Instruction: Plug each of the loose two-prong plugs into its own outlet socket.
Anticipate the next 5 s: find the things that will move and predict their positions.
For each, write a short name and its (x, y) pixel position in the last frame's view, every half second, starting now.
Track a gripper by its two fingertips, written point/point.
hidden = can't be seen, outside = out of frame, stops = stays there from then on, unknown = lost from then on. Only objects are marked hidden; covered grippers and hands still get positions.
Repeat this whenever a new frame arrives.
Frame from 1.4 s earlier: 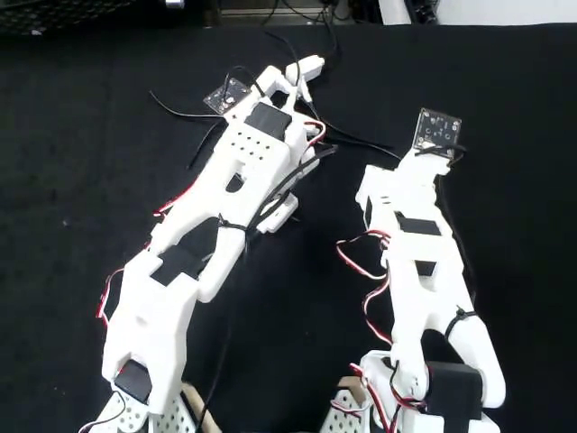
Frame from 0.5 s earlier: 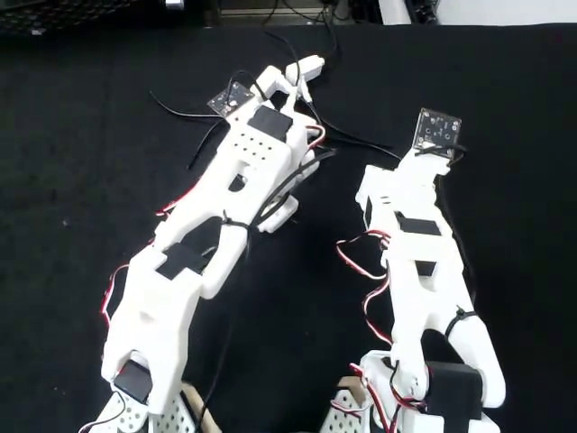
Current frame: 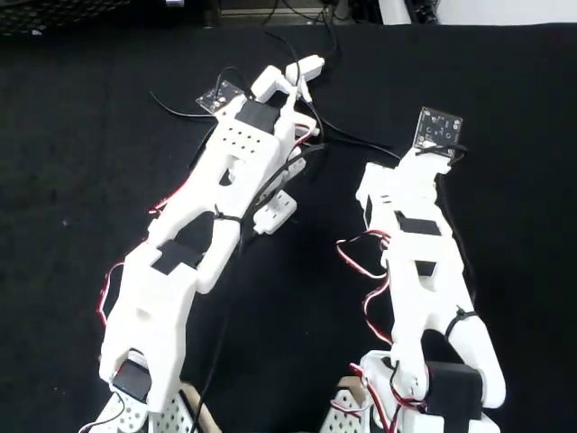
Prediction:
white plug adapter with black cords: (275, 211) (275, 211) (275, 211) (275, 211) (276, 210) (275, 211) (275, 210) (274, 212) (261, 226) (251, 234) (247, 236)
left gripper: (240, 198)/(276, 189) (244, 198)/(277, 193) (249, 198)/(278, 196) (253, 199)/(279, 199) (256, 202)/(280, 200) (258, 202)/(280, 200) (260, 204)/(280, 200) (261, 206)/(279, 202) (263, 217)/(279, 207) (257, 224)/(274, 212) (254, 227)/(273, 215)

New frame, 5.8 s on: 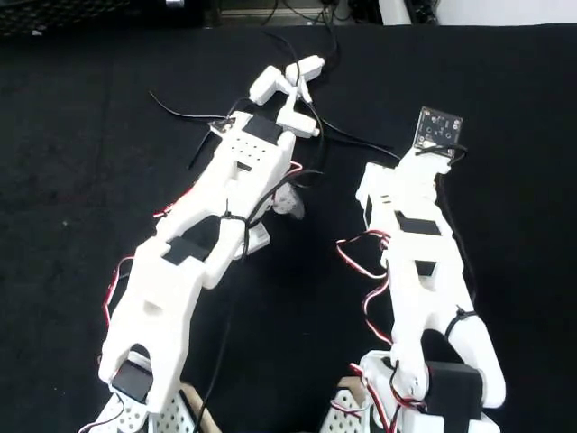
white plug adapter with black cords: (245, 237) (245, 237) (245, 237) (245, 237) (245, 237) (246, 237) (248, 235) (236, 163) hidden hidden (288, 150)
left gripper: (247, 226)/(300, 216) (211, 213)/(293, 134) (142, 271)/(197, 175) (86, 318)/(119, 208) (84, 318)/(116, 208) (86, 318)/(119, 209) (87, 318)/(121, 209) (87, 318)/(121, 209) (87, 316)/(120, 207) (86, 313)/(116, 204) (87, 304)/(126, 198)
right gripper: (388, 198)/(402, 199) (388, 198)/(402, 199) (329, 218)/(341, 213) (279, 240)/(289, 225) (256, 248)/(271, 219) (246, 247)/(258, 219) (248, 244)/(252, 225) (240, 175)/(243, 153) (271, 149)/(282, 133) (288, 141)/(309, 115) (338, 104)/(370, 86)

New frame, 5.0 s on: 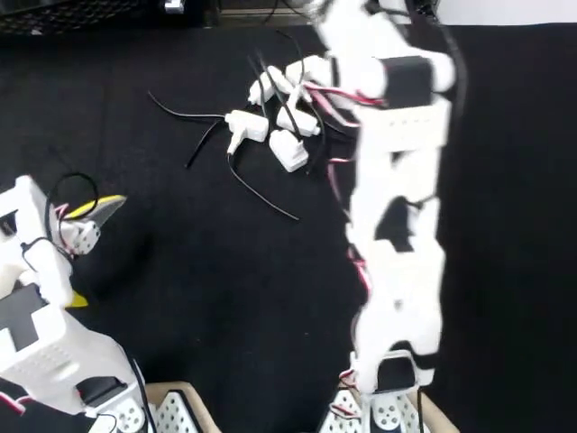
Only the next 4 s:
left gripper: (87, 304)/(126, 198) (71, 255)/(160, 181) (70, 244)/(192, 211) (88, 272)/(214, 274) (97, 272)/(220, 279) stops
right gripper: (338, 104)/(370, 86) (370, 156)/(397, 145) (385, 206)/(407, 203) (377, 245)/(397, 249) (374, 262)/(392, 270) stops

